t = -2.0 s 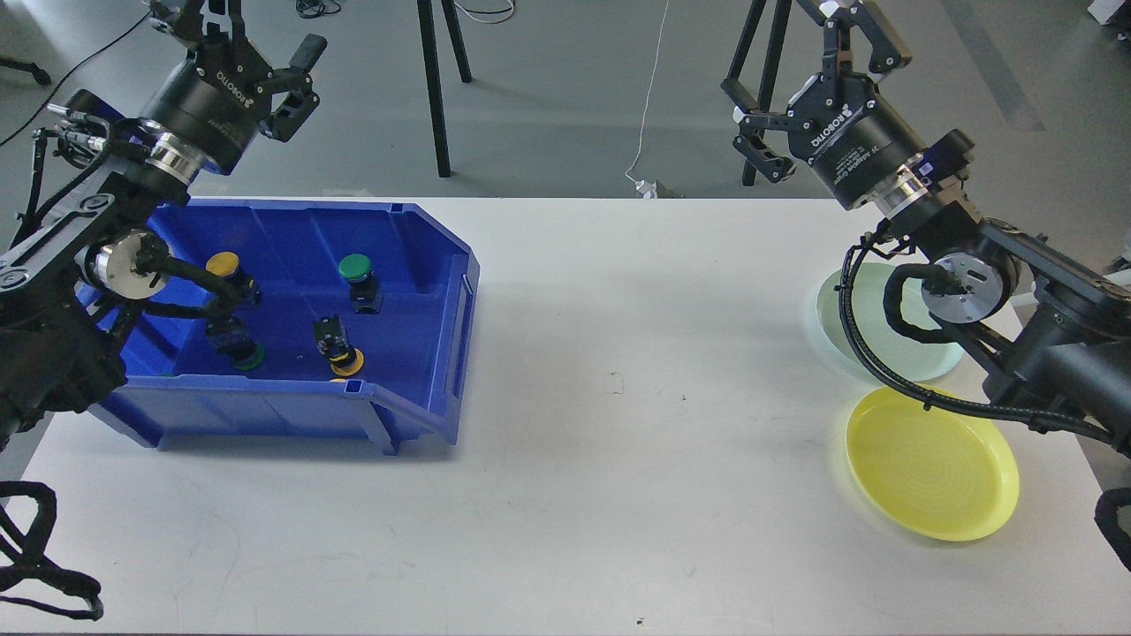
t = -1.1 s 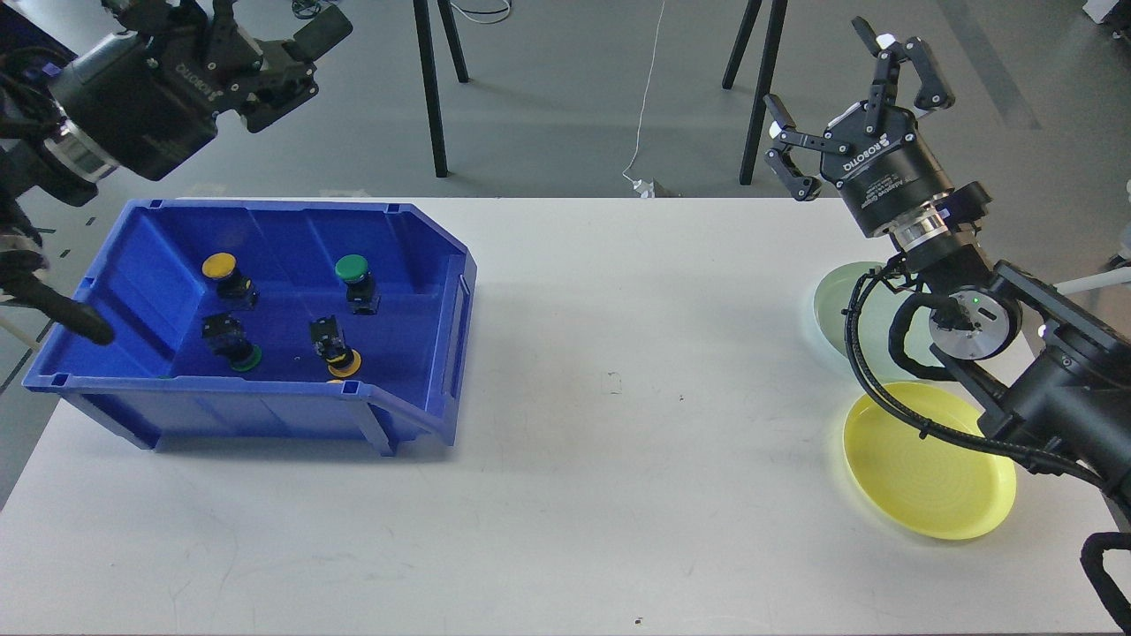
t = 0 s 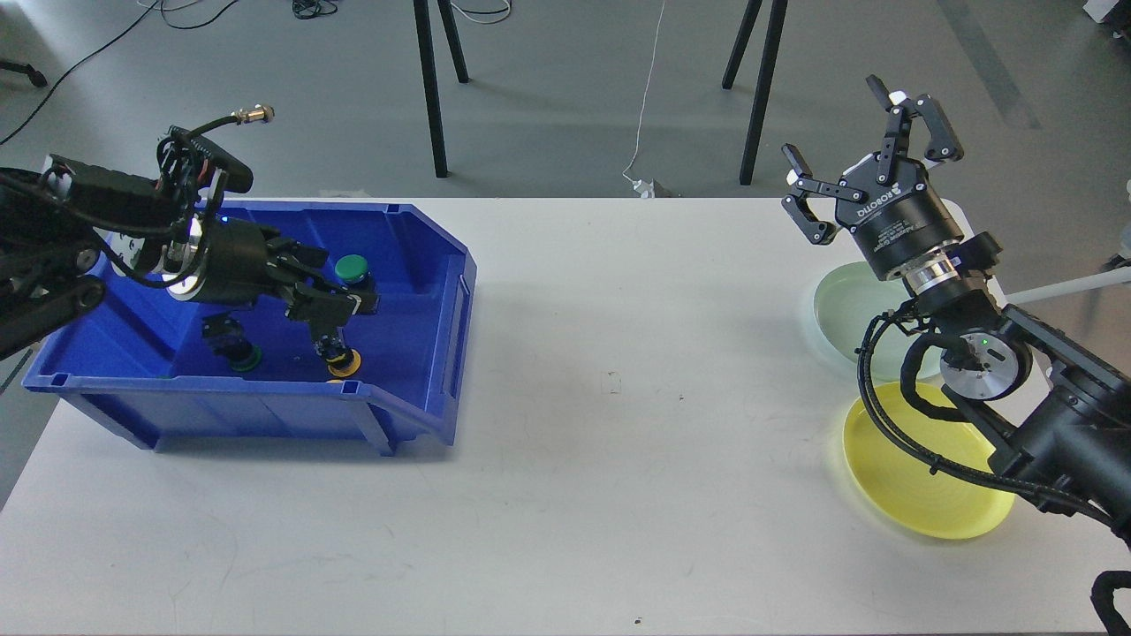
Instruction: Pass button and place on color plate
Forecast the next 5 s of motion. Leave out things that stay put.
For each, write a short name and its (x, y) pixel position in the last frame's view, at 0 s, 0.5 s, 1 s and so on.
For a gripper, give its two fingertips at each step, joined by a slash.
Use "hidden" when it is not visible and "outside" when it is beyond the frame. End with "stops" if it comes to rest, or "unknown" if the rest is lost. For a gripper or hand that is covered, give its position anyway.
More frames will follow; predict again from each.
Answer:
yellow push button: (337, 348) (337, 348) (337, 348) (337, 348) (337, 348) (337, 350) (336, 337) (386, 203) (574, 150) (617, 189) (623, 204)
robot's left gripper: (365, 308)/(319, 273) (349, 339)/(303, 305) (353, 348)/(310, 318) (356, 340)/(327, 318) (360, 341)/(324, 314) (353, 357)/(320, 333) (342, 341)/(337, 337) (374, 109)/(369, 111) (564, 124)/(564, 131) (599, 179)/(598, 185) (605, 189)/(604, 195)
robot's right gripper: (868, 77)/(788, 140) (872, 82)/(791, 144) (873, 90)/(793, 151) (878, 98)/(798, 158) (879, 99)/(799, 158) (879, 103)/(799, 161) (886, 110)/(805, 167) (922, 80)/(832, 139) (811, 166)/(756, 233) (724, 153)/(679, 216) (673, 171)/(640, 227)

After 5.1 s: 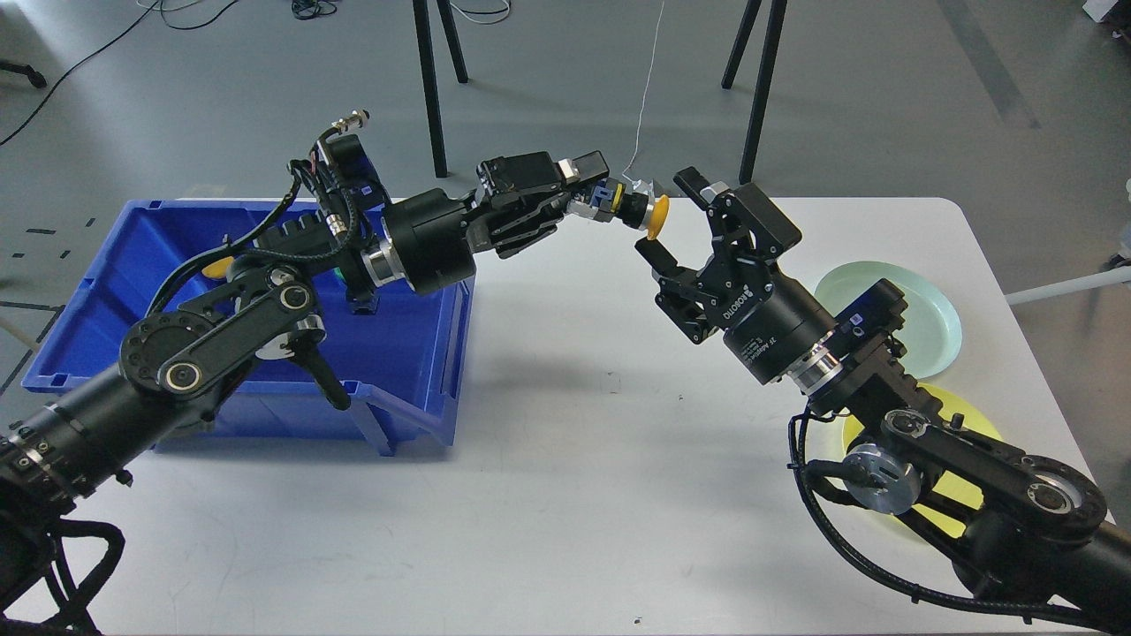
yellow push button: (624, 205) (618, 203) (623, 207) (699, 264) (922, 440) (960, 442) (969, 436) (945, 449) stops
robot's left gripper: (603, 190)/(602, 196) (601, 190)/(599, 196) (592, 172)/(584, 219) (571, 169)/(567, 219) (558, 195)/(554, 244) (558, 198)/(555, 248) (547, 188)/(545, 239) (261, 112)/(226, 136) (252, 289)/(192, 251) (257, 340)/(201, 306) (247, 359)/(195, 332)
robot's right gripper: (670, 170)/(638, 222) (633, 186)/(630, 192) (635, 189)/(635, 189) (764, 238)/(764, 238) (964, 442)/(964, 442) (1026, 420)/(1007, 452) (994, 412)/(967, 449) (975, 227)/(933, 265) (1005, 147)/(934, 195) (1008, 156)/(939, 203) (1005, 159)/(936, 206)

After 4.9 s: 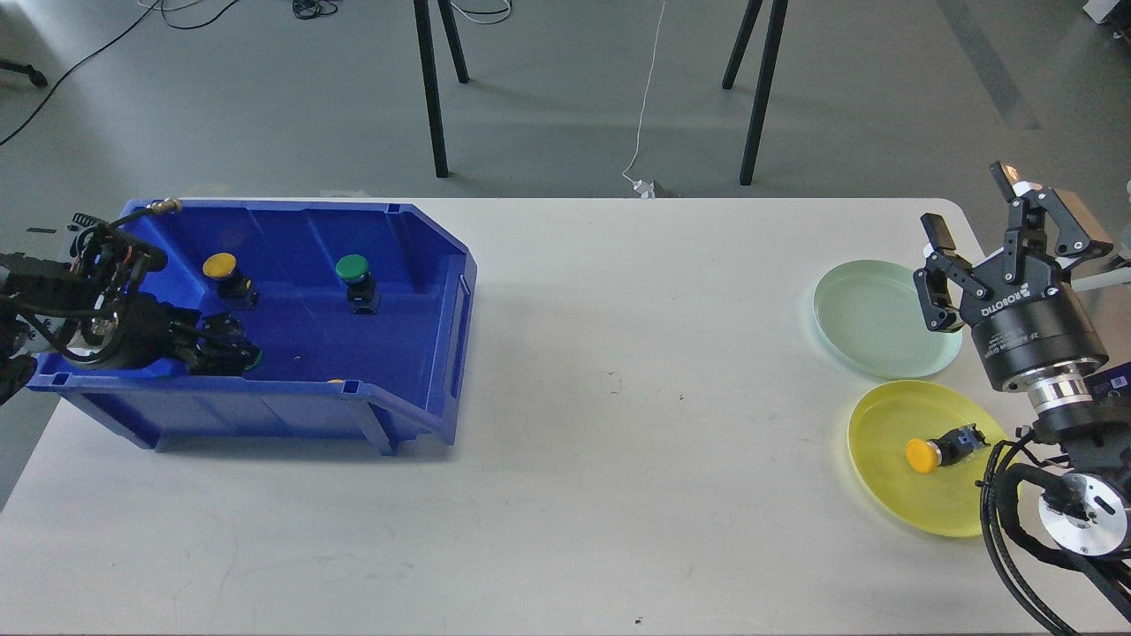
green push button: (233, 343) (236, 344) (237, 329) (307, 238) (469, 173) (497, 169) (495, 170) (541, 167) (896, 176) (1001, 283) (934, 301)
robot's left gripper: (247, 359)/(191, 330) (244, 344)/(217, 330) (235, 334)/(224, 328) (285, 101)/(277, 104) (474, 139)/(473, 148) (482, 166)/(480, 174) (480, 162)/(477, 177) (464, 142)/(457, 189) (327, 184)/(280, 181) (275, 327)/(223, 289) (283, 347)/(231, 313)
robot's right gripper: (1006, 159)/(937, 206) (1004, 163)/(936, 210) (1005, 163)/(936, 210) (868, 81)/(808, 142) (635, 95)/(599, 154) (523, 127)/(498, 187) (500, 154)/(500, 155) (549, 149)/(549, 149) (920, 146)/(920, 146) (1042, 278)/(1042, 278) (939, 275)/(942, 288)

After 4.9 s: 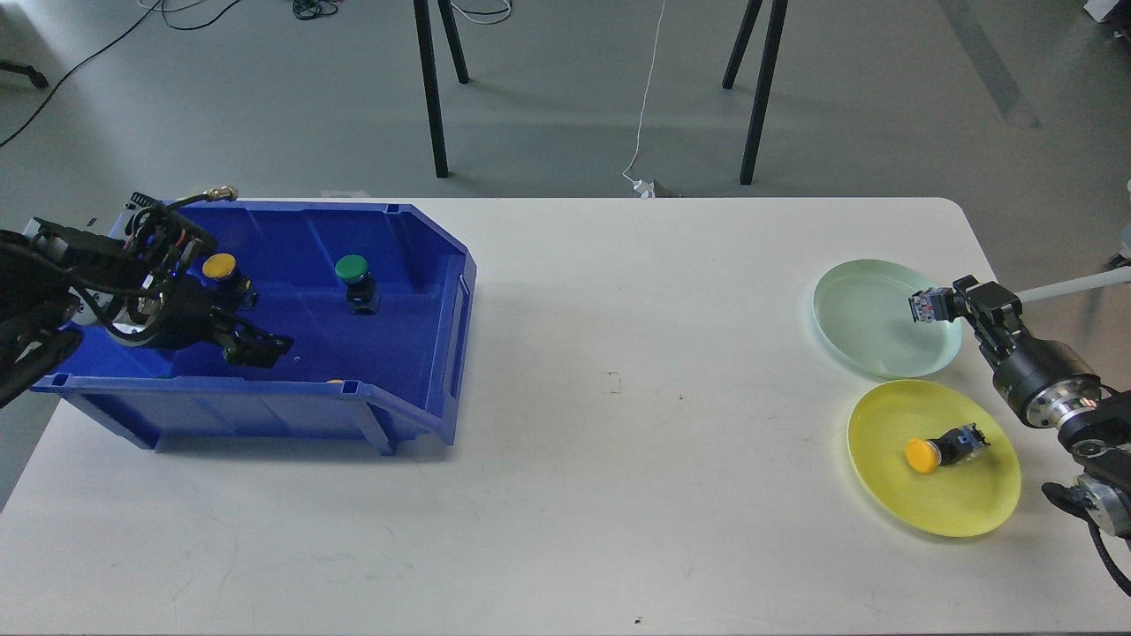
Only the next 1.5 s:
green push button: (940, 304) (903, 288) (889, 298) (887, 299)
robot's left gripper: (282, 349)/(231, 315) (300, 330)/(247, 301) (309, 298)/(254, 276) (296, 91)/(264, 124)
robot's right gripper: (953, 282)/(955, 291) (916, 262)/(921, 288) (918, 260)/(923, 293) (996, 127)/(965, 185)

